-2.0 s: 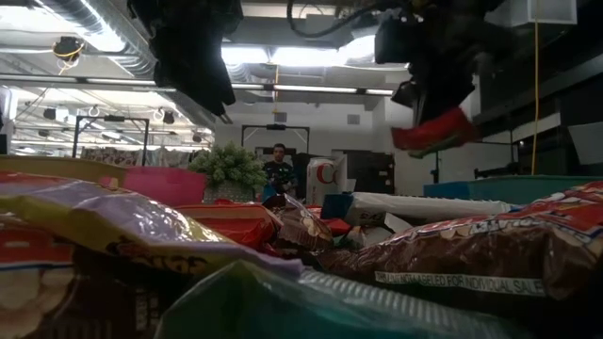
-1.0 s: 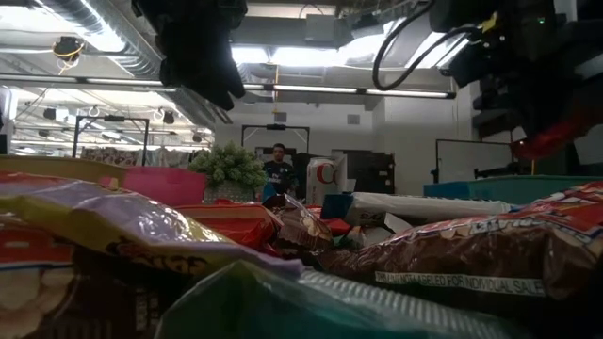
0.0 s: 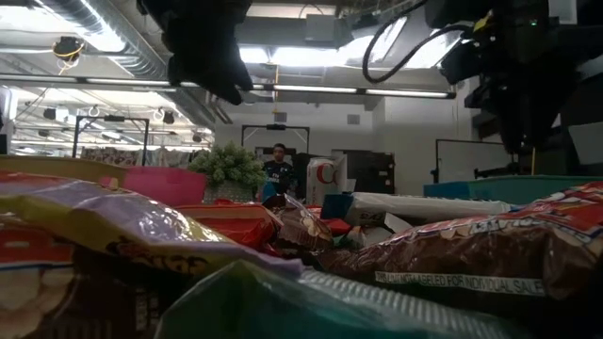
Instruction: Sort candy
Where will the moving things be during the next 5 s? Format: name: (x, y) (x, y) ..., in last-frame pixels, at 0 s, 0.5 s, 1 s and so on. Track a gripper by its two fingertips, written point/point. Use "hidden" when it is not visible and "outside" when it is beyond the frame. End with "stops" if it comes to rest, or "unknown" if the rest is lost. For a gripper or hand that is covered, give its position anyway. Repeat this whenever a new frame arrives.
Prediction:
green wrapped candy: hidden hidden hidden hidden hidden hidden (342, 96) (383, 31) (471, 7) (554, 14) hidden
robot's left gripper: (243, 102)/(251, 90) (248, 132)/(245, 124) (240, 196)/(231, 200) (231, 224)/(222, 231) (230, 226)/(227, 228) (276, 192)/(276, 192) (366, 80)/(366, 80) (389, 13)/(390, 13) outside outside outside
robot's right gripper: (535, 146)/(513, 152) (513, 144)/(494, 150) (508, 143)/(490, 149) (502, 142)/(484, 148) (478, 135)/(463, 143) (441, 118)/(429, 128) (392, 82)/(378, 92) (433, 84)/(404, 94) (472, 88)/(441, 97) (453, 68)/(429, 75) (454, 68)/(430, 76)

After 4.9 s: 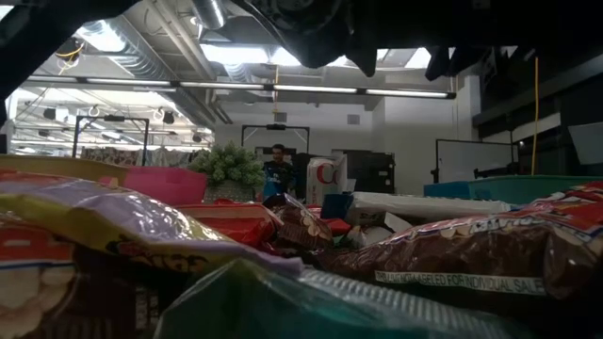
robot's left gripper: outside outside outside outside outside outside (433, 12)/outside (246, 89)/(248, 77) (96, 132)/(87, 116) (76, 168)/(65, 151) (118, 201)/(113, 190)
robot's right gripper: (454, 68)/(430, 76) (454, 68)/(430, 76) (454, 67)/(430, 75) (454, 67)/(430, 75) (454, 67)/(430, 75) (454, 68)/(431, 76) (451, 70)/(428, 77) (448, 77)/(426, 84) (440, 99)/(418, 104) stops

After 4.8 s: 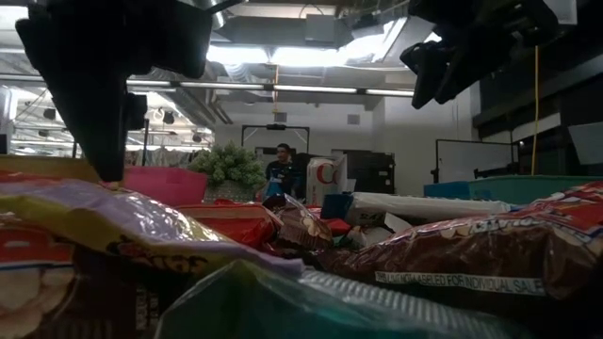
red candy bar: hidden hidden hidden hidden hidden (167, 144) (164, 123) (155, 115) hidden hidden hidden
robot's left gripper: (112, 183)/(105, 168) (111, 215)/(104, 204) (96, 225)/(82, 218) (100, 261)/(86, 261) (110, 237)/(103, 233) (221, 135)/(222, 123) (237, 80)/(237, 75) (160, 123)/(158, 126) (144, 134)/(138, 141) (189, 105)/(190, 104) (259, 88)/(263, 77)
robot's right gripper: (438, 100)/(416, 105) (438, 100)/(416, 105) (437, 100)/(416, 104) (437, 99)/(415, 104) (437, 99)/(415, 104) (437, 99)/(415, 104) (437, 99)/(415, 104) (437, 99)/(415, 104) (435, 98)/(414, 103) (405, 82)/(387, 84) (402, 117)/(382, 115)

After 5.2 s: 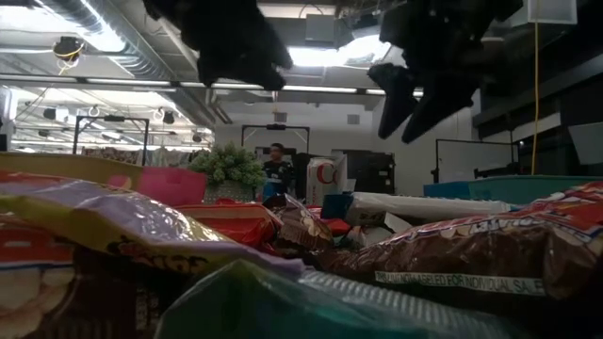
robot's left gripper: (287, 84)/(293, 65) (299, 73)/(305, 49) (299, 73)/(305, 50) (299, 74)/(305, 50) (299, 74)/(305, 50) (299, 74)/(305, 50) (298, 75)/(304, 51) (298, 76)/(303, 53) (296, 78)/(302, 56) (294, 82)/(300, 60) (258, 134)/(264, 120)
robot's right gripper: (404, 140)/(382, 135) (398, 196)/(379, 188) (399, 231)/(377, 222) (402, 235)/(381, 227) (398, 231)/(390, 228) (406, 201)/(399, 199) (441, 142)/(431, 143) outside outside outside outside

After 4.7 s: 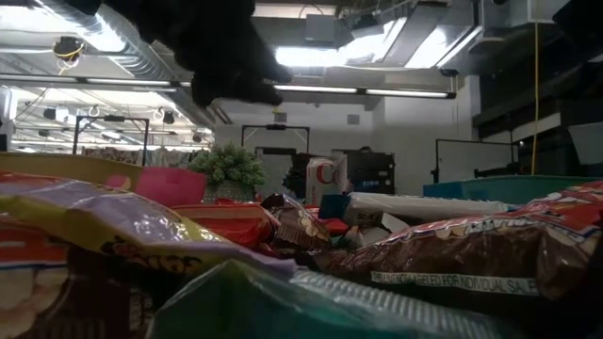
green candy in clear wrapper: hidden hidden hidden hidden hidden hidden hidden (347, 154) (367, 122) (393, 82) (409, 58)
robot's left gripper: (282, 101)/(289, 82) (272, 121)/(278, 103) (328, 78)/(337, 52) (262, 185)/(273, 180) (250, 232)/(263, 236) (252, 232)/(259, 234) (267, 220)/(268, 220) (321, 160)/(321, 160) (379, 80)/(379, 80) (404, 60)/(404, 60) (414, 49)/(415, 48)
robot's right gripper: outside outside outside outside outside outside outside (533, 75)/(483, 85) (452, 63)/(421, 59) (440, 54)/(411, 50) (434, 54)/(421, 53)

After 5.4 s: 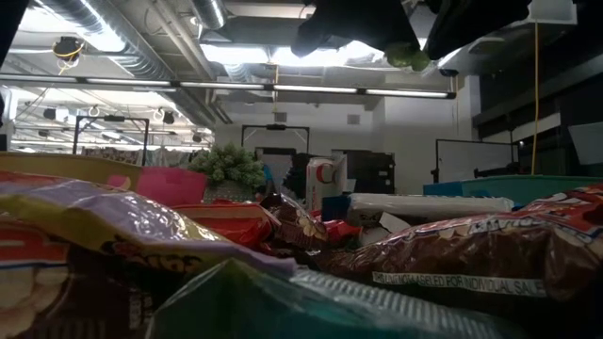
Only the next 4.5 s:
green candy in clear wrapper: (410, 57) (440, 71) (546, 98) hidden hidden hidden hidden hidden hidden hidden
robot's left gripper: (414, 50)/(414, 49) (407, 57)/(418, 41) (285, 105)/(288, 103) (220, 137)/(219, 138) (256, 129)/(259, 126) (257, 128)/(260, 126) (257, 129)/(260, 126) (257, 129)/(260, 126) (266, 124)/(270, 120) (268, 122)/(273, 118)
robot's right gripper: (430, 56)/(428, 55) (447, 60)/(446, 60) (596, 93)/(595, 93) outside outside outside outside outside (545, 51)/(495, 73) (551, 110)/(489, 125)

